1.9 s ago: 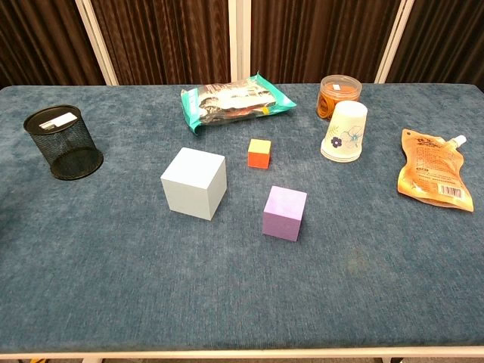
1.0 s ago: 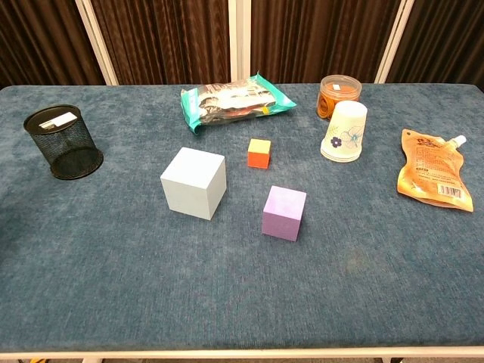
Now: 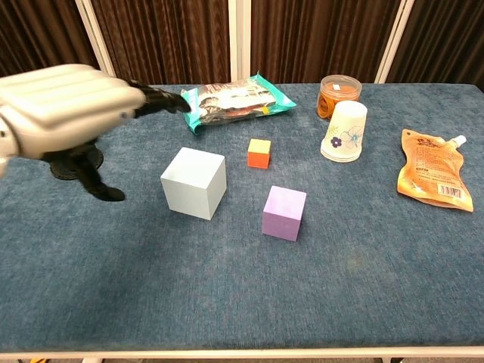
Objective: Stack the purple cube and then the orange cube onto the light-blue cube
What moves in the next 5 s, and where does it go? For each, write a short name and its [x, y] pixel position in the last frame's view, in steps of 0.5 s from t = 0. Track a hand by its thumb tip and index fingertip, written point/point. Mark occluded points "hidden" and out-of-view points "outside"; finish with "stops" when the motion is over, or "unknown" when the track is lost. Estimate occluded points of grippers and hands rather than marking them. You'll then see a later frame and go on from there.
purple cube: [284, 213] [284, 213] [284, 213] [284, 213] [284, 213] [284, 203] [277, 173] [250, 151] [216, 157] [206, 159] [197, 146]
five-fingered robot hand: [122, 197]/[188, 108] [188, 216]/[247, 139] [237, 230]/[288, 162] [253, 236]/[299, 173] [265, 232]/[303, 183] [272, 219]/[301, 177] [267, 187]/[293, 145] [236, 162]/[268, 122] [200, 167]/[237, 133] [189, 168]/[231, 138] [181, 153]/[219, 123]

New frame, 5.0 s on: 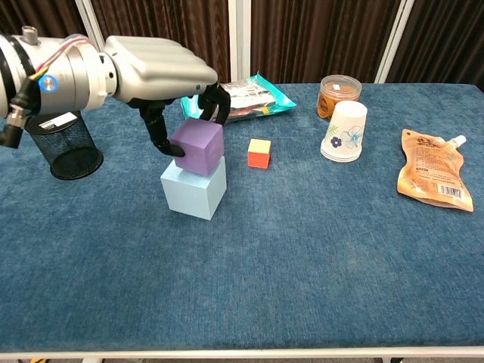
five-fingered robot hand: [181, 153]/[219, 123] [178, 160]/[221, 127] [171, 167]/[235, 118] [180, 144]/[243, 87] [228, 150]/[272, 91] [240, 151]/[266, 97] [248, 154]/[267, 103] [250, 159]/[264, 111] [255, 163]/[270, 119] [257, 167]/[274, 126] [259, 163]/[271, 133]

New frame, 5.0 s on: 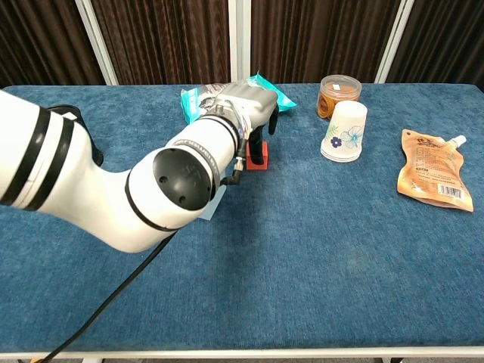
orange cube: [256, 155] [256, 157] [257, 156] [270, 144] [293, 95] [234, 38] [201, 76] [198, 100] [196, 112] [198, 123] [201, 119]
five-fingered robot hand: [259, 163]/[271, 133] [259, 162]/[268, 136] [262, 161]/[268, 135] [274, 148]/[281, 122] [298, 98]/[308, 70] [239, 40]/[256, 8] [201, 80]/[224, 47] [195, 107]/[224, 74] [190, 122]/[224, 94] [191, 132]/[227, 107] [194, 127]/[229, 101]

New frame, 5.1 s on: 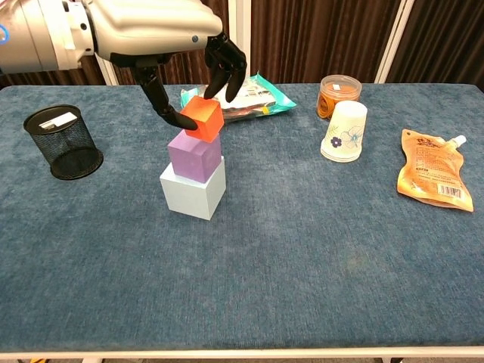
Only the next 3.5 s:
orange cube: [202, 119] [190, 122] [189, 127] [193, 128] stops
five-fingered robot hand: [194, 126]/[229, 100] [182, 129]/[216, 103] [181, 134]/[214, 109] [186, 135]/[218, 109] [187, 137]/[217, 113] [178, 148]/[250, 92] [132, 126]/[209, 61] outside

